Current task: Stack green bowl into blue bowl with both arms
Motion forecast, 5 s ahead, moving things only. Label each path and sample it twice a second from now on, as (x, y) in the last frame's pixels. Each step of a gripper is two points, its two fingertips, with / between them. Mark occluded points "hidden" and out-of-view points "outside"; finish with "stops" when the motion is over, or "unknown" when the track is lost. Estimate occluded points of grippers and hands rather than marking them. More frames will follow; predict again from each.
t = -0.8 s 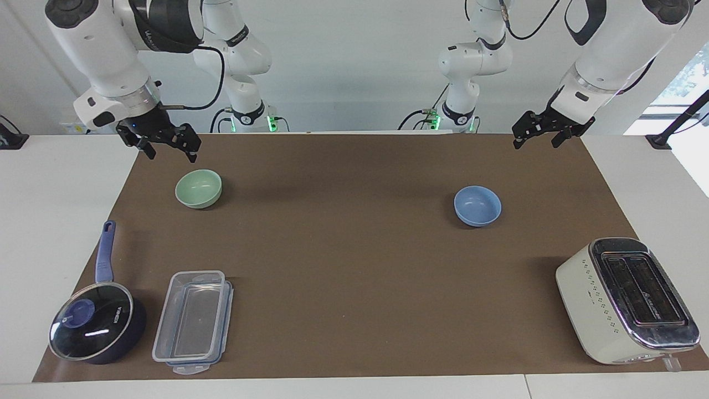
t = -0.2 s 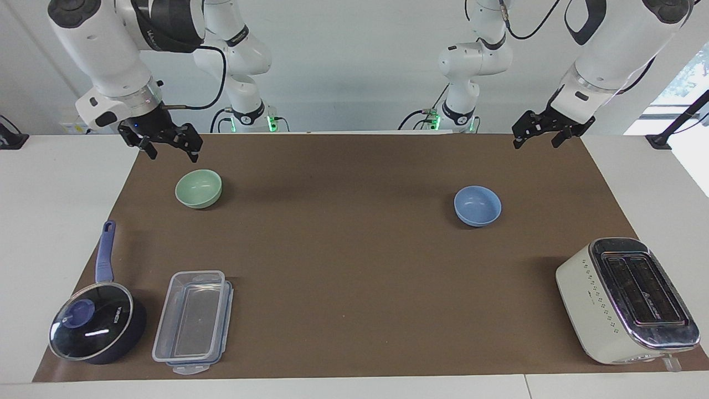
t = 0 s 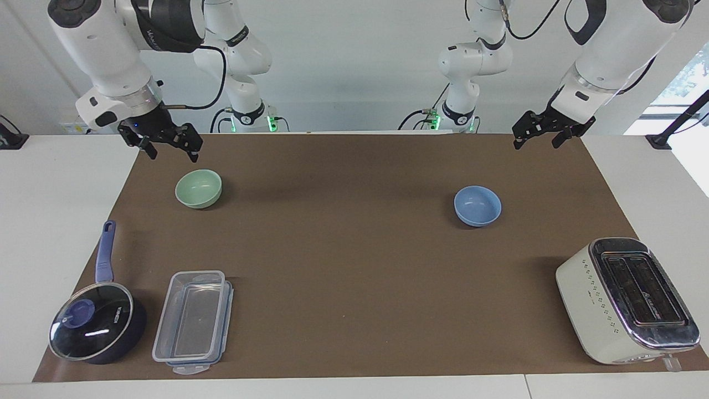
green bowl: (198, 190) (198, 190) (198, 190) (198, 190) (198, 190) (198, 190) (198, 191) (214, 188) (261, 181) (327, 185) (350, 193)
blue bowl: (477, 206) (477, 206) (477, 206) (477, 206) (472, 202) (471, 203) (403, 198) (365, 201) stops
robot's left gripper: (519, 146)/(555, 145) (513, 168)/(546, 166) (494, 198)/(523, 199) (484, 200)/(510, 201) (491, 202)/(493, 203) (499, 201)/(500, 202) (415, 197)/(416, 197) (380, 201)/(381, 201) (377, 203)/(394, 202) (458, 198)/(489, 195) (518, 173)/(551, 172)
robot's right gripper: (156, 156)/(194, 160) (155, 158)/(194, 161) (148, 174)/(183, 177) (149, 186)/(181, 188) (160, 194)/(187, 196) (174, 195)/(188, 196) (177, 194)/(179, 194) (189, 190)/(191, 190) (239, 186)/(241, 185) (306, 190)/(308, 190) (331, 203)/(333, 203)

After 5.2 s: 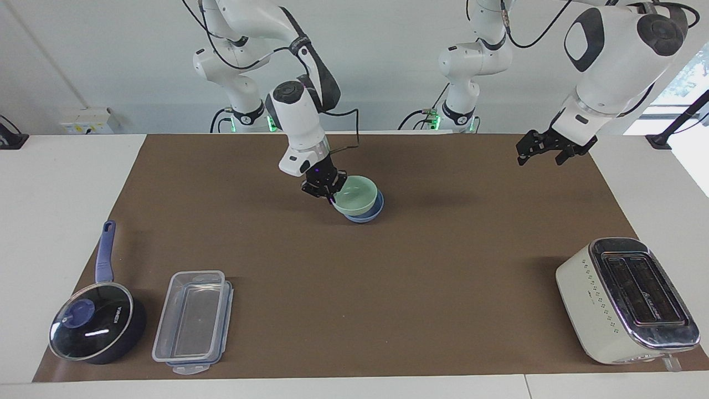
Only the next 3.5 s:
robot's right gripper: (332, 203)/(333, 203) (334, 202)/(336, 202) (340, 201)/(342, 201) (335, 204)/(348, 200) (287, 192)/(318, 186) (226, 185)/(259, 184) (181, 174)/(217, 177) (173, 167)/(210, 171)

